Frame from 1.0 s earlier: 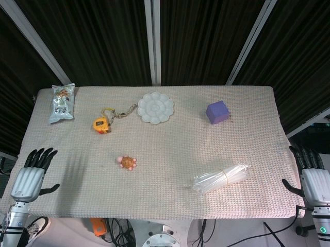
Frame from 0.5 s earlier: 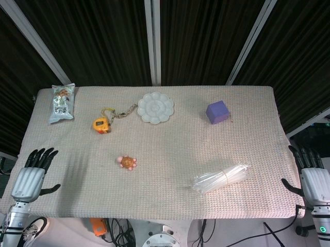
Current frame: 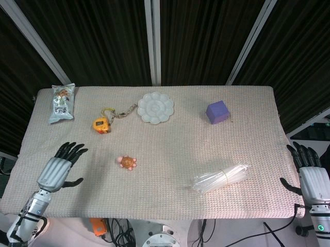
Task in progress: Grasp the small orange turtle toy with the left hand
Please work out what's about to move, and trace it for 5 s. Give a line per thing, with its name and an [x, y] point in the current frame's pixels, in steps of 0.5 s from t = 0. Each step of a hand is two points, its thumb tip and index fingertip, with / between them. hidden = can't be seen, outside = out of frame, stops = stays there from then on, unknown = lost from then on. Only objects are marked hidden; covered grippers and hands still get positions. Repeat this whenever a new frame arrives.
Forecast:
small orange turtle toy: [127, 163] [127, 163] [127, 163] [126, 165] [125, 165] [124, 166] [122, 167] [121, 167] [123, 164] [121, 163] [120, 163]
left robot hand: [83, 179]/[88, 149] [117, 179]/[127, 157] [124, 173]/[132, 157] [127, 170]/[132, 161] [127, 168]/[129, 162] [125, 172]/[131, 157] [122, 174]/[128, 159] [122, 171]/[124, 162] [123, 171]/[128, 158] [123, 168]/[125, 161] [124, 166]/[123, 161]

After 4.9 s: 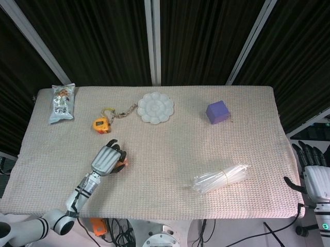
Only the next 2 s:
left robot hand: [124, 165]/[122, 162] [122, 168]/[126, 157] [117, 169]/[124, 155] [117, 169]/[124, 153] [117, 169]/[124, 151]

